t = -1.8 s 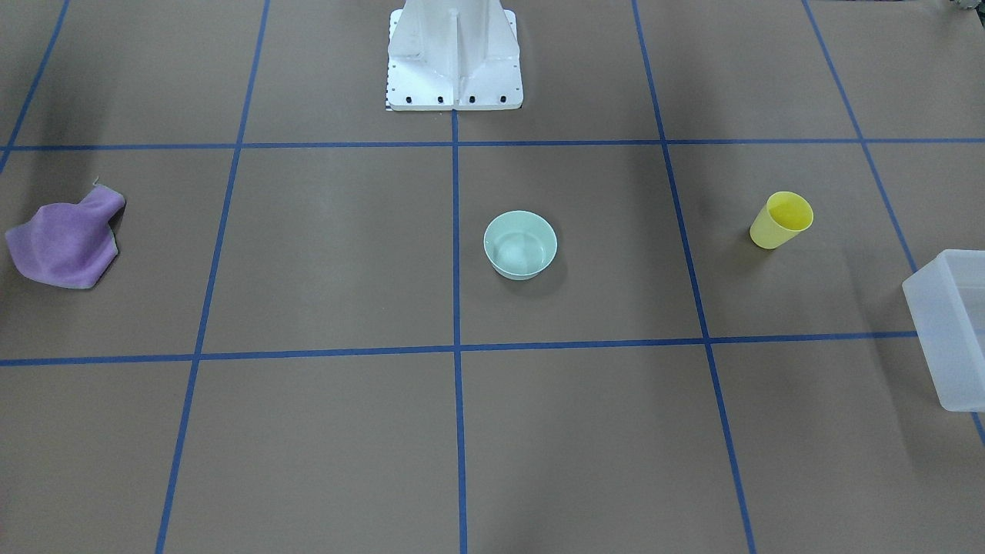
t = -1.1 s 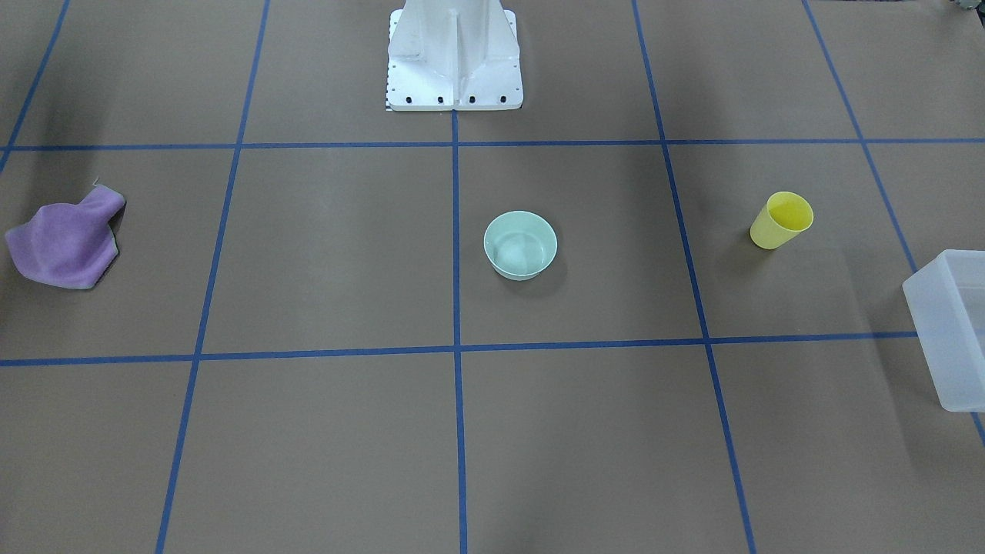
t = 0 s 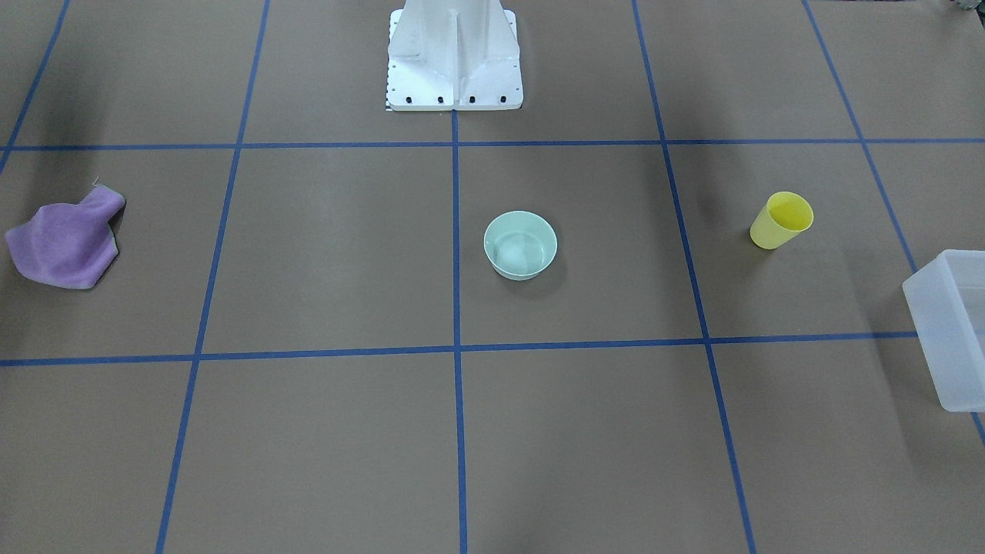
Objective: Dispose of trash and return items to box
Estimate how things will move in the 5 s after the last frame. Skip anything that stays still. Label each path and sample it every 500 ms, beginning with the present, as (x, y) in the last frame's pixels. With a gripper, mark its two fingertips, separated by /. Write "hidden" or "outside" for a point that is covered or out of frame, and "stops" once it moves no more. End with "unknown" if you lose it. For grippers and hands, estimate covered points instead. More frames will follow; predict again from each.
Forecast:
yellow cup: (780, 220) (780, 220) (780, 220) (780, 220) (779, 220) (777, 220) hidden hidden hidden hidden (979, 316)
robot's left gripper: outside outside/(942, 184) (891, 219)/(840, 208) (853, 220)/(808, 210) (829, 223)/(799, 216) (805, 218)/(804, 218) (841, 210)/(840, 209) (983, 228)/(982, 228) outside outside outside

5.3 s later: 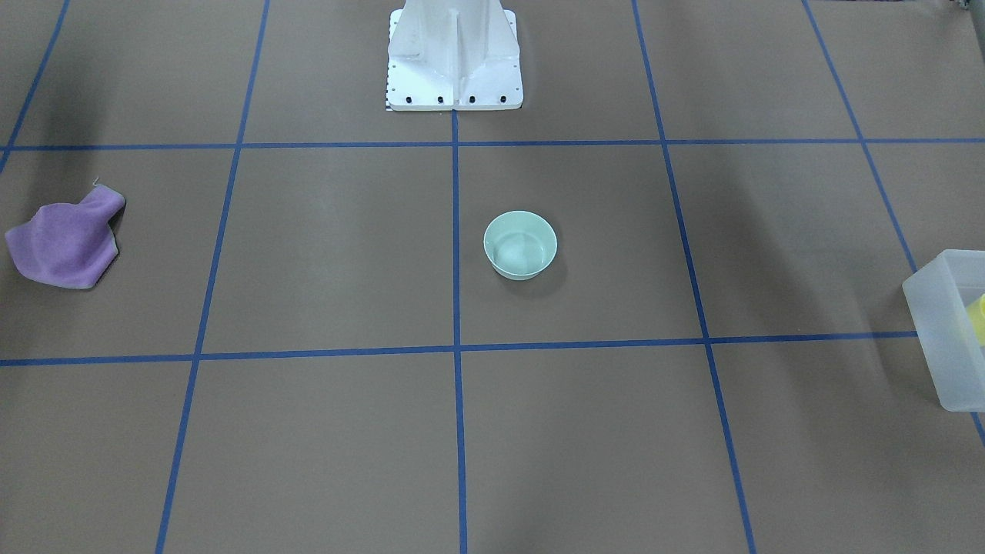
mint green bowl: (520, 245) (520, 245) (520, 245) (520, 245) (522, 242) (538, 246) (555, 251) (606, 260) (791, 282) hidden hidden
robot's left gripper: outside outside (883, 242)/(823, 238) (651, 215)/(598, 213) (587, 221)/(538, 221) (562, 233)/(536, 233) (539, 229)/(537, 229) (631, 263)/(629, 264) (845, 285)/(843, 285) outside outside

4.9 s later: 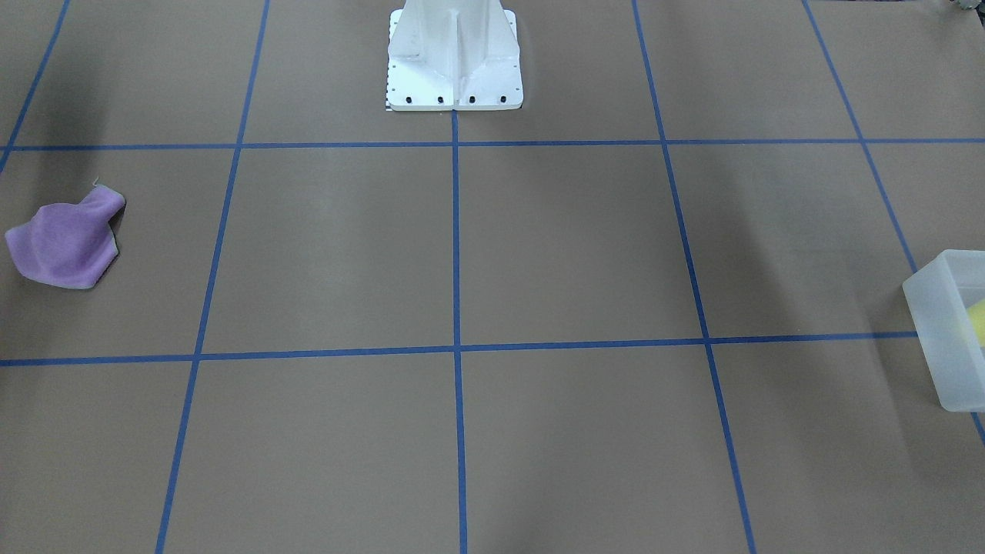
robot's right gripper: outside outside outside outside outside outside outside (27, 211)/outside (70, 241)/(12, 241) (75, 219)/(23, 218) (71, 209)/(33, 208)

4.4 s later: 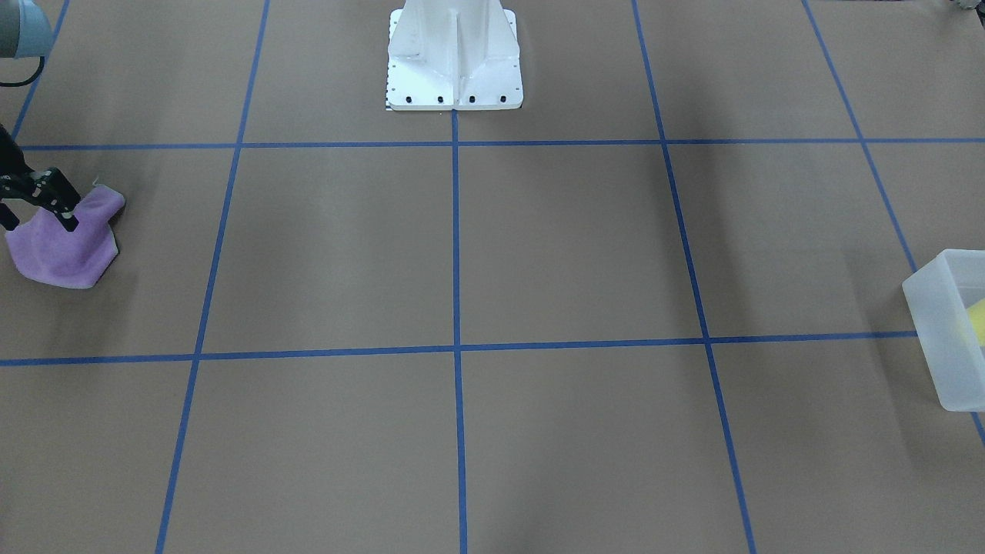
purple cloth: (66, 242) (66, 242) (66, 242) (66, 242) (57, 234) (32, 218) (14, 206) hidden hidden hidden hidden
robot's right gripper: (77, 229)/(23, 228) (73, 206)/(27, 205) (76, 220)/(37, 219) (68, 228)/(40, 227) (57, 222)/(55, 222) (36, 203)/(34, 203) outside outside outside outside outside

